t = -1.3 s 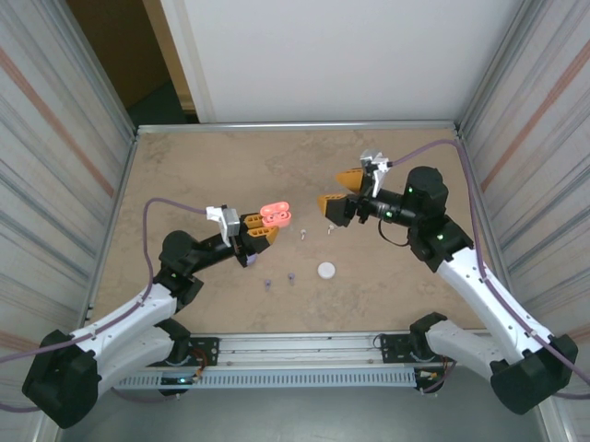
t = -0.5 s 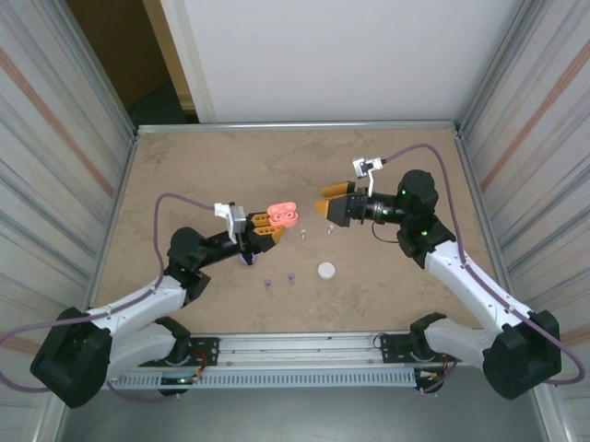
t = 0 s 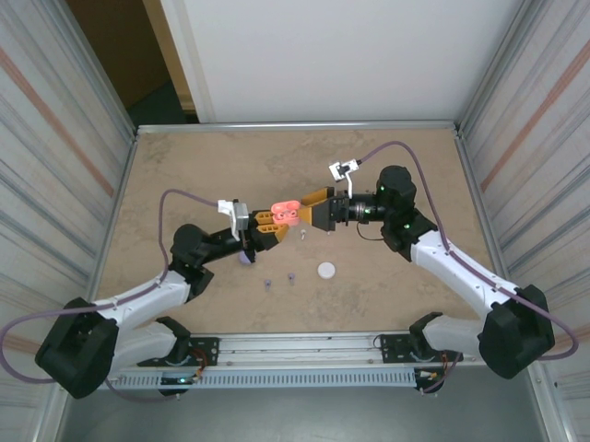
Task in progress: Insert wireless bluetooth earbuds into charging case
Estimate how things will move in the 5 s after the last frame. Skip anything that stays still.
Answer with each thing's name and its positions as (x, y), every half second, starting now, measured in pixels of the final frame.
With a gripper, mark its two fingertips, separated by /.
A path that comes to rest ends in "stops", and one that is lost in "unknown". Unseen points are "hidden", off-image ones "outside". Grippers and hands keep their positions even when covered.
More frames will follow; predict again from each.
pink charging case: (286, 214) (287, 213) (288, 212) (289, 212) (291, 215) (292, 215) (288, 213) (275, 197) (265, 180) (267, 178) (270, 189)
robot's left gripper: (286, 219)/(288, 225) (287, 219)/(289, 225) (288, 219)/(290, 225) (290, 218)/(291, 224) (292, 219)/(294, 225) (292, 219)/(294, 224) (289, 218)/(291, 222) (272, 198)/(275, 201) (262, 177)/(265, 179) (267, 181)/(271, 181) (271, 190)/(274, 190)
robot's right gripper: (299, 213)/(301, 203) (296, 218)/(296, 206) (294, 219)/(295, 207) (294, 220)/(294, 207) (295, 222)/(296, 207) (296, 224)/(298, 207) (317, 212)/(328, 198) (345, 208)/(363, 204) (351, 206)/(370, 206) (353, 207)/(374, 210) (353, 209)/(374, 212)

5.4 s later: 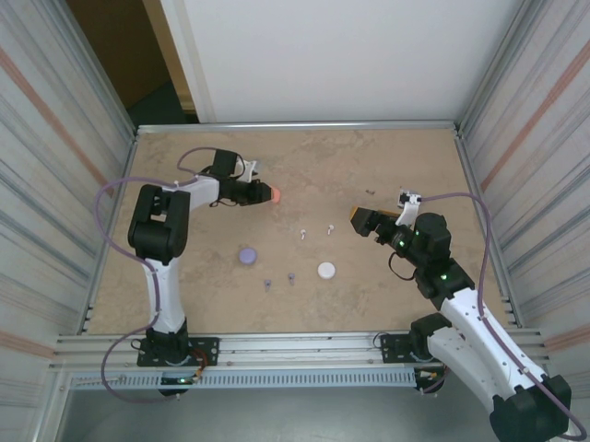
round purple charging case: (247, 256) (247, 256) (247, 256) (247, 256) (247, 256) (247, 256) (247, 256) (247, 256) (247, 256) (248, 254) (257, 239)
robot's left gripper: (271, 196)/(274, 195) (270, 196)/(275, 195) (260, 197)/(269, 195) (246, 185)/(256, 183) (229, 193)/(243, 193) (207, 213)/(229, 210) (193, 223)/(217, 216) (193, 223)/(217, 215) (193, 223)/(217, 215) (192, 221)/(216, 214) (203, 220)/(223, 214)
robot's right gripper: (354, 209)/(375, 213) (354, 211)/(377, 215) (352, 209)/(376, 212) (320, 221)/(345, 214) (280, 257)/(296, 229) (263, 262)/(271, 232) (249, 265)/(256, 235) (244, 264)/(249, 239) (246, 267)/(251, 248) (246, 263)/(249, 250) (253, 244)/(257, 230)

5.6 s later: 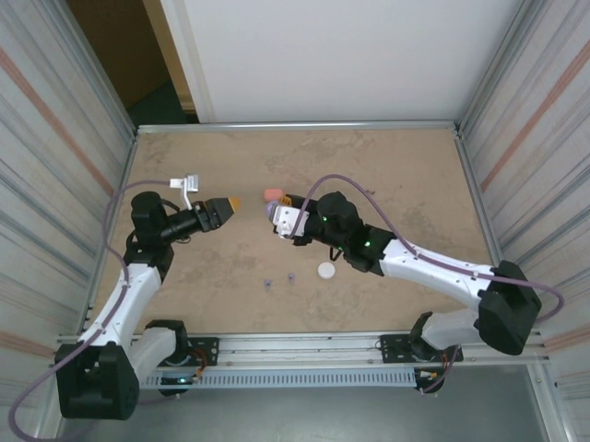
round purple charging case: (276, 210) (284, 209) (287, 210) (288, 210) (288, 210) (287, 211) (287, 211) (282, 211) (277, 213) stops
robot's left gripper: (230, 202)/(240, 201) (264, 206)/(269, 212) (281, 211)/(285, 218) (289, 215)/(291, 220) (290, 216)/(292, 219) (290, 215)/(292, 218) (290, 216)/(292, 218) (287, 213)/(288, 216) (279, 214)/(281, 220) stops
robot's right gripper: (275, 219)/(280, 203) (285, 219)/(290, 203) (289, 221)/(293, 205) (288, 220)/(293, 204) (288, 220)/(293, 204) (287, 222)/(292, 205) (286, 223)/(291, 205) (289, 232)/(301, 202) (302, 224)/(314, 198) (285, 227)/(292, 201) (281, 217)/(290, 192)

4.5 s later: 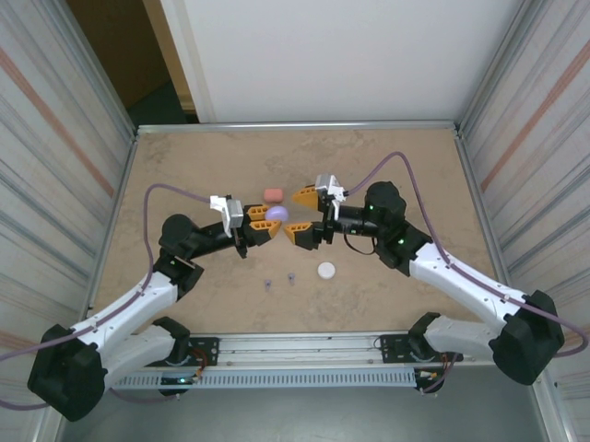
round purple charging case: (277, 215) (276, 215) (275, 211) (267, 210) (253, 213) (243, 220) (240, 224) stops
robot's left gripper: (279, 214)/(280, 221) (279, 215)/(281, 221) (279, 215)/(281, 222) (277, 213)/(279, 220) (254, 216)/(258, 222) (245, 224)/(249, 230) (243, 227)/(247, 234) stops
robot's right gripper: (285, 227)/(292, 201) (281, 217)/(290, 192) (283, 205)/(293, 182) (288, 205)/(299, 183) (296, 220)/(311, 207) (275, 250)/(290, 244) (265, 276)/(276, 273) (263, 282)/(272, 279) (262, 285)/(271, 282) (264, 285)/(271, 283) (270, 283)/(274, 282)

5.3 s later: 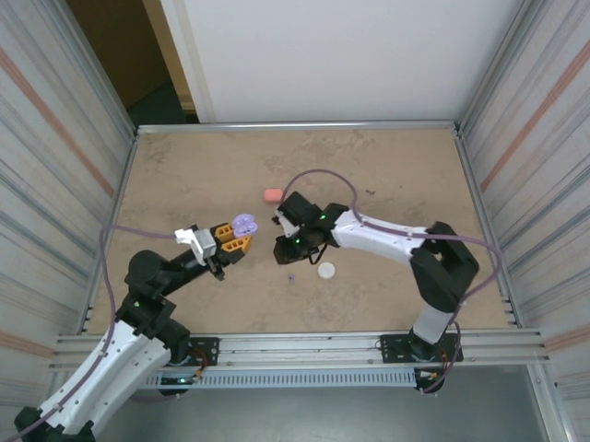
round purple charging case: (243, 226) (256, 226) (265, 225) (268, 223) stops
purple earbud: hidden hidden hidden (279, 217) (273, 219) (266, 220) stops
robot's left gripper: (247, 229)/(251, 235) (258, 229)/(262, 235) (267, 229)/(270, 235) (271, 227)/(273, 233) stops
robot's right gripper: (278, 260)/(282, 259) (290, 226)/(293, 224) (295, 216)/(298, 213) (282, 221)/(284, 217) (269, 220)/(271, 214) (266, 221)/(269, 215) (266, 221)/(268, 216) (266, 222)/(269, 217) (266, 226)/(269, 219) (265, 228)/(271, 214) (271, 220)/(286, 194)

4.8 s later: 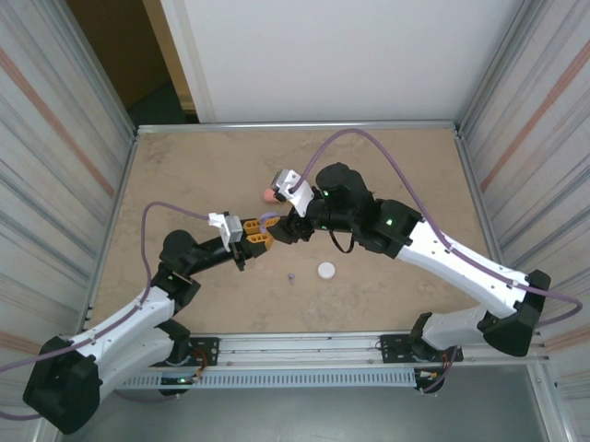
round purple charging case: (269, 222) (267, 220) (260, 218) (254, 219) (252, 221) (249, 222) stops
purple earbud: (265, 224) (262, 223) (255, 222) (251, 223) (248, 225) (245, 226) stops
robot's left gripper: (273, 227)/(275, 233) (271, 225)/(273, 231) (262, 222)/(265, 228) (256, 223)/(260, 229) (254, 224)/(258, 230) (251, 225)/(255, 231) stops
robot's right gripper: (266, 222)/(277, 201) (286, 214)/(309, 186) (318, 200)/(346, 185) (319, 208)/(345, 202) (318, 225)/(336, 224) (313, 238)/(330, 237) (301, 256)/(315, 253) (288, 274)/(301, 271) (285, 276)/(297, 273) stops

